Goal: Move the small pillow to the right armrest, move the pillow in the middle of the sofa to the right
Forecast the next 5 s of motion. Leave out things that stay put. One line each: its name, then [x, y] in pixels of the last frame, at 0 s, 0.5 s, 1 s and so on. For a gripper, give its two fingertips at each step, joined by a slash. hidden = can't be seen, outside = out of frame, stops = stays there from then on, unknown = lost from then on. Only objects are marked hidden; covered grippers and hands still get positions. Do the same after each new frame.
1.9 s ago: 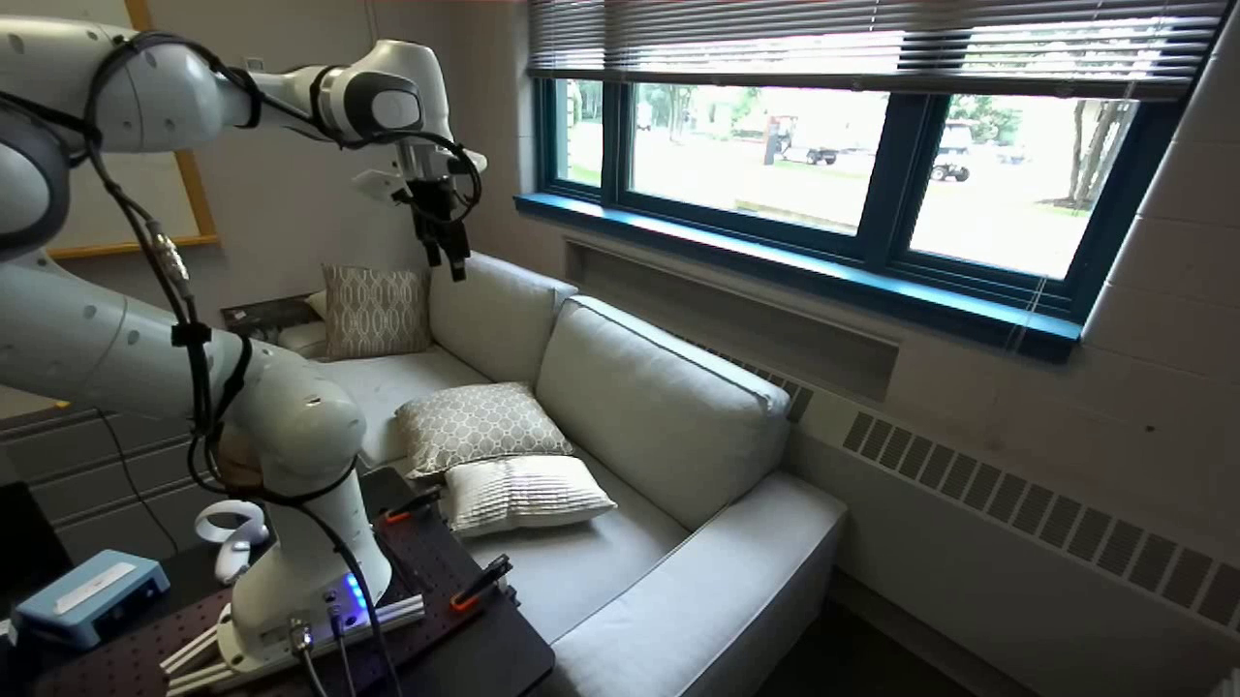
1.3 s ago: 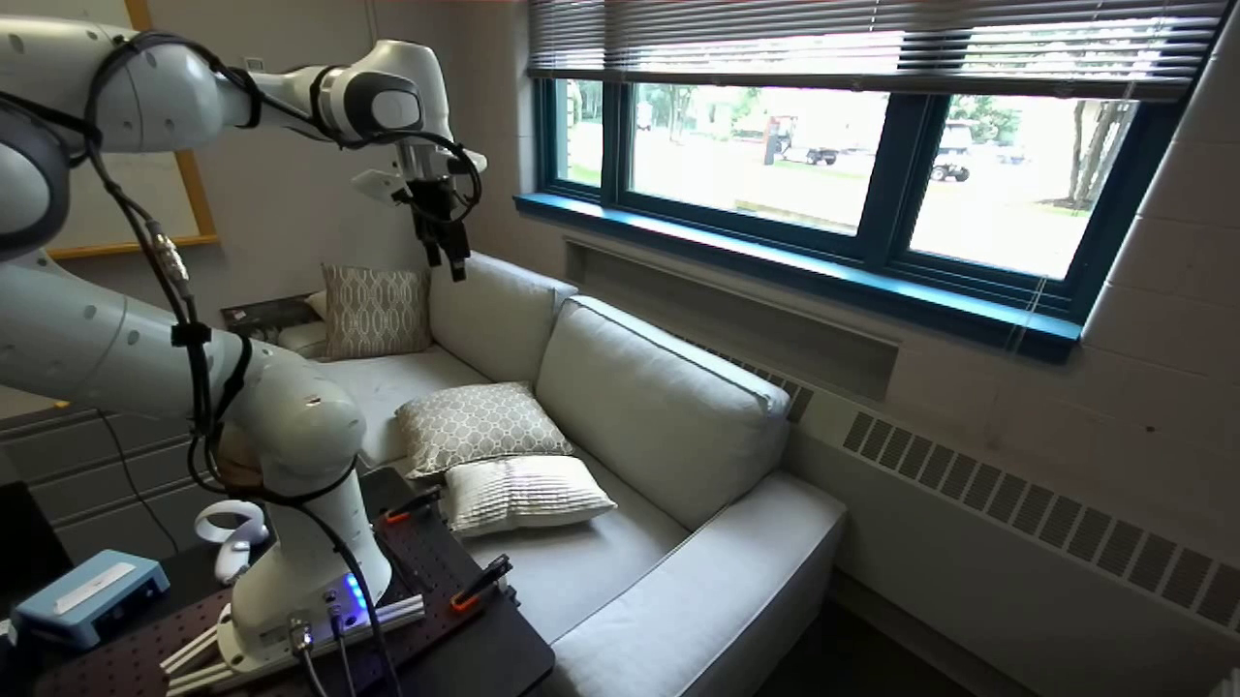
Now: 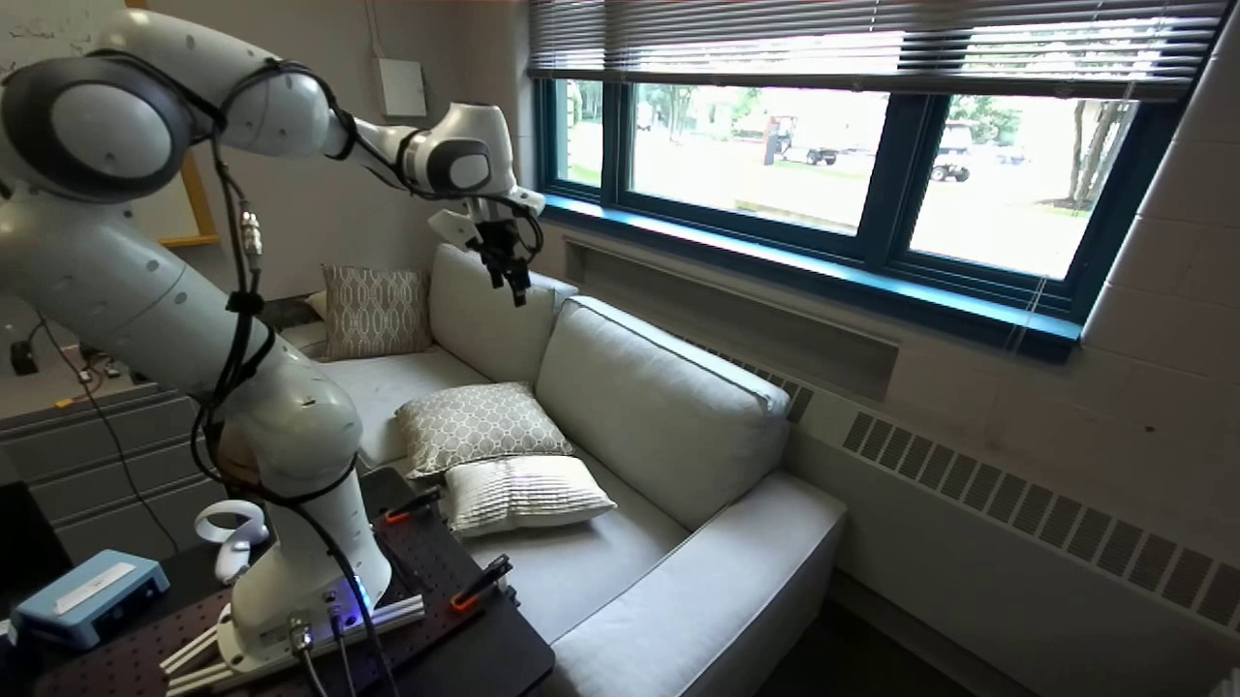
gripper: [520, 303]/[499, 287] [555, 366]/[538, 347] [572, 398]/[557, 378] [597, 428]/[582, 407] [617, 447]/[604, 425] [610, 482]/[599, 457] [600, 502]/[592, 474] [589, 513]/[586, 483] [572, 510]/[573, 479] [568, 497]/[570, 480] [573, 486]/[573, 481]

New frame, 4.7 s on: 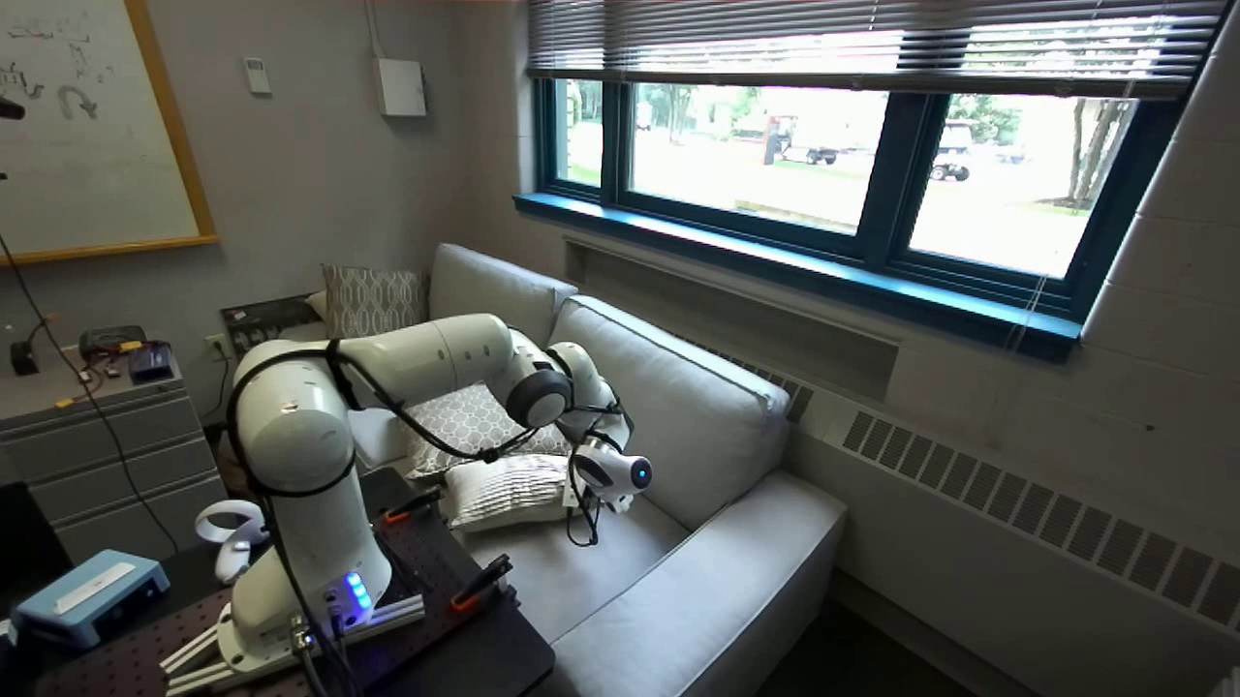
small white striped pillow: [521, 490] [521, 484] [521, 479] [524, 472] [537, 478] [564, 458] [603, 412] [613, 447] [623, 481] [631, 515] [630, 530]
gripper: [570, 494]/[571, 483] [572, 478]/[572, 473] [562, 447]/[561, 443] [553, 430]/[552, 426] [555, 437]/[554, 433] [587, 395]/[585, 392] [621, 358]/[618, 356] [639, 396]/[637, 394] [651, 428]/[648, 426] [659, 458]/[655, 457] [661, 479]/[657, 477]

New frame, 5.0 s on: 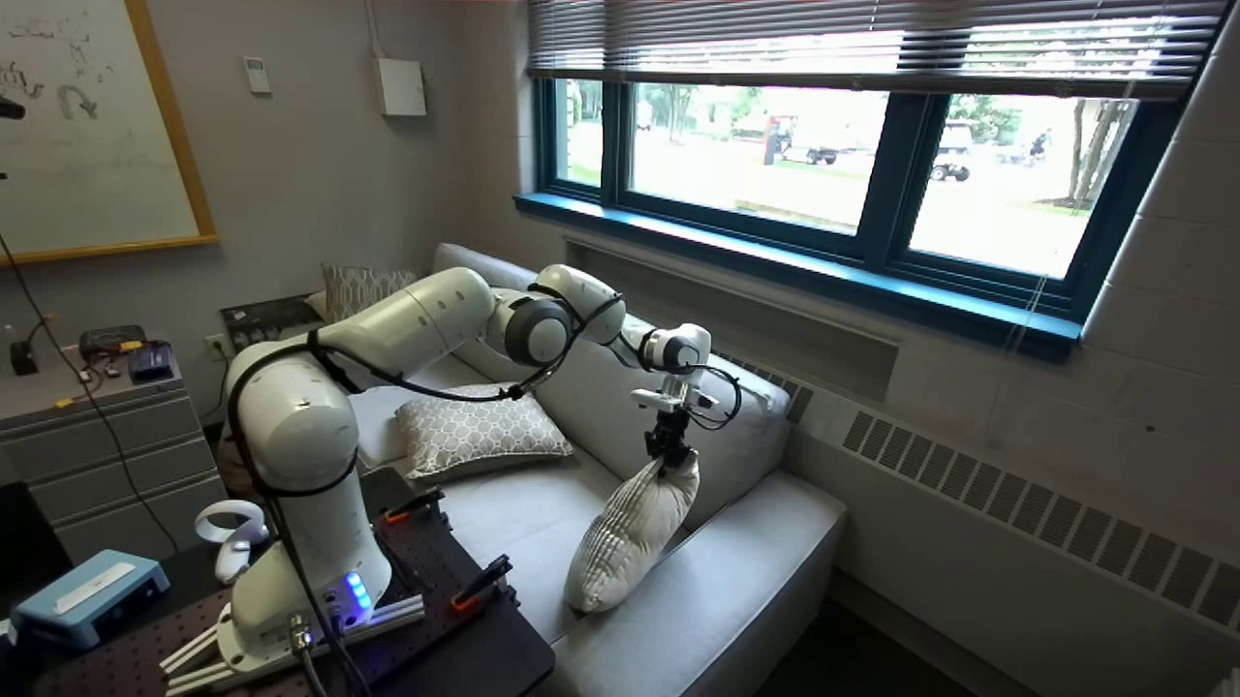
gripper: [661, 479]/[657, 477] [655, 466]/[651, 464] [657, 451]/[653, 449] [663, 466]/[645, 459] [672, 452]/[648, 440] [661, 377]/[640, 361] [608, 347]/[592, 327] [563, 360]/[548, 341] [540, 381]/[524, 363] [562, 418]/[554, 401] [556, 451]/[558, 434]

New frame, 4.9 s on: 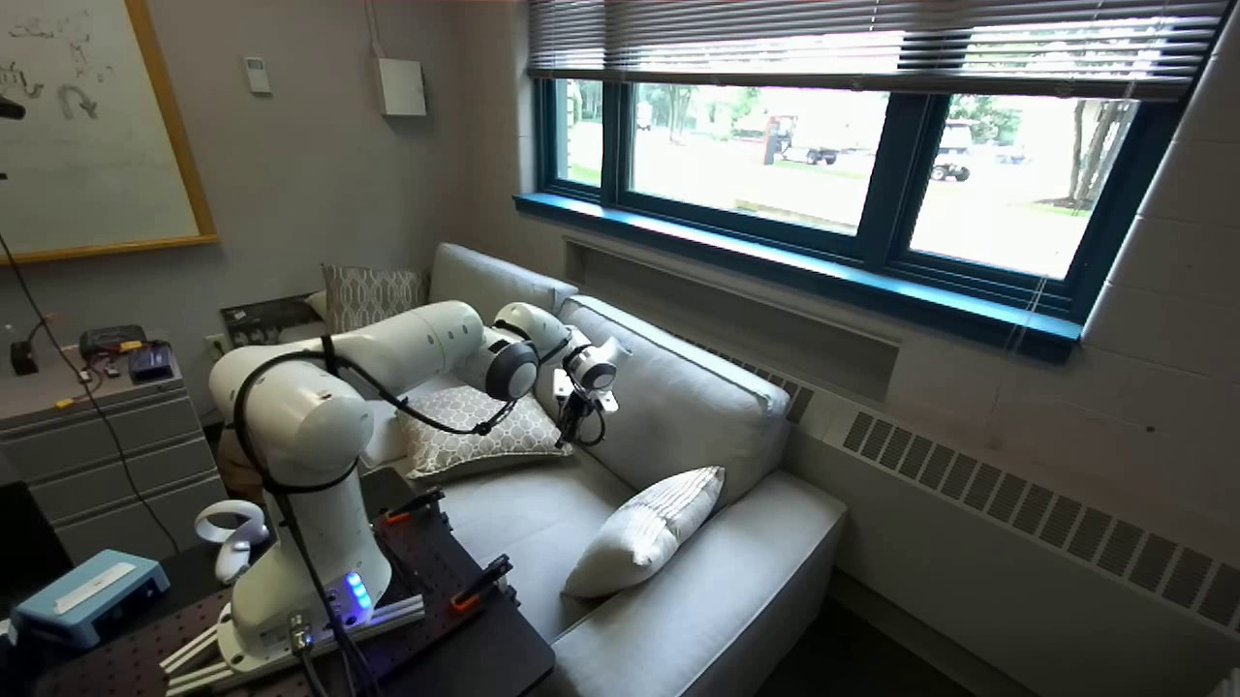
gripper: [558, 447]/[559, 430] [546, 445]/[556, 426] [522, 418]/[530, 397] [523, 425]/[530, 404] [518, 436]/[526, 416] [490, 456]/[502, 436] [505, 456]/[518, 435] [533, 466]/[543, 443] [545, 461]/[556, 438] [528, 455]/[543, 434] [502, 431]/[515, 409]

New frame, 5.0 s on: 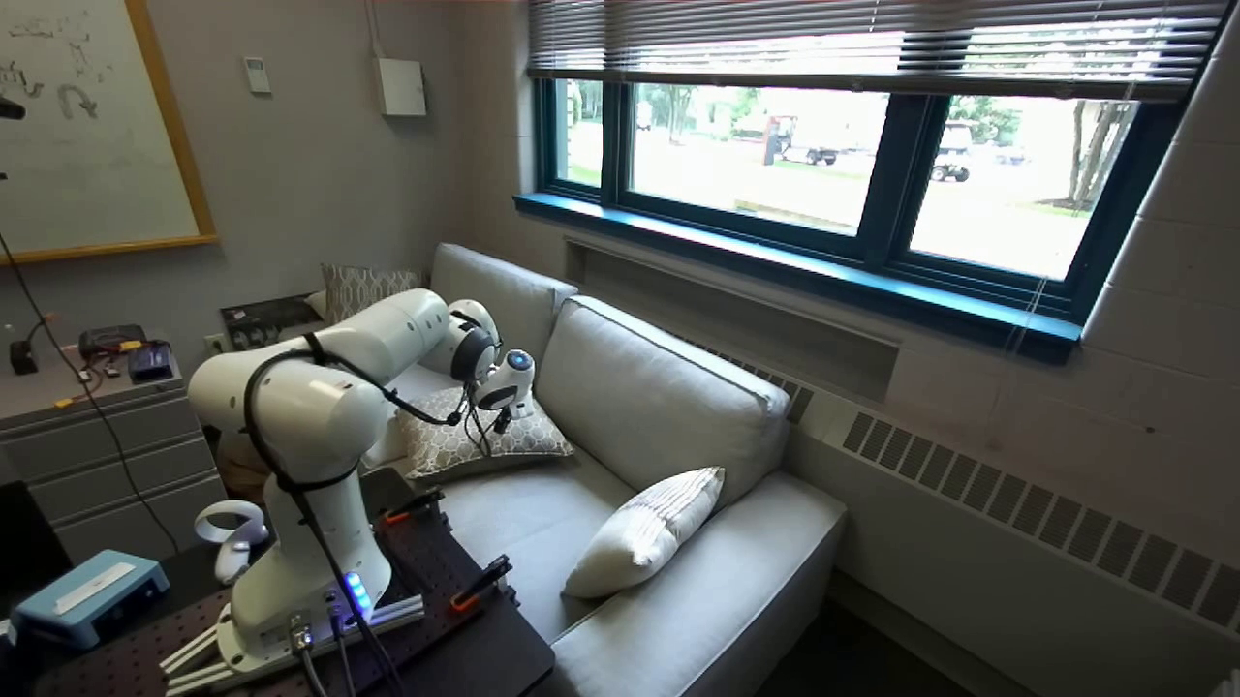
gripper: [502, 431]/[515, 409] [466, 436]/[478, 416] [438, 463]/[449, 441] [419, 500]/[431, 474] [411, 506]/[424, 480] [441, 477]/[450, 450] [468, 463]/[477, 437] [451, 471]/[463, 446] [455, 472]/[466, 446] [466, 470]/[477, 445] [455, 475]/[464, 449]

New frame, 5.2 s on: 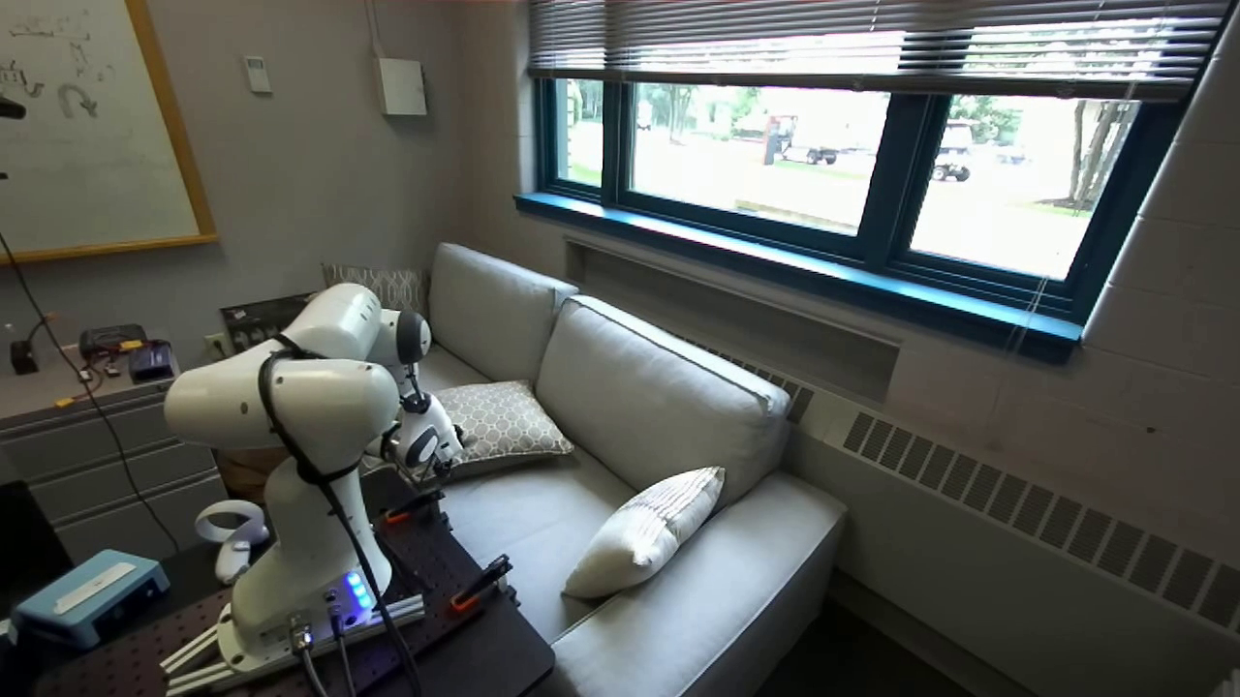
grey lattice-patterned pillow: [479, 428] [479, 428] [479, 428] [479, 428] [479, 428] [478, 426] [476, 419] [475, 413] [461, 423] [447, 435] [444, 438]
gripper: [451, 472]/[460, 446] [463, 458]/[467, 434] [462, 463]/[468, 437] [462, 464]/[468, 440] [463, 462]/[466, 453] [464, 457]/[465, 455] [473, 449]/[474, 447] [460, 409]/[461, 406] [412, 383]/[413, 380] [348, 338]/[349, 335] [319, 328]/[327, 315]

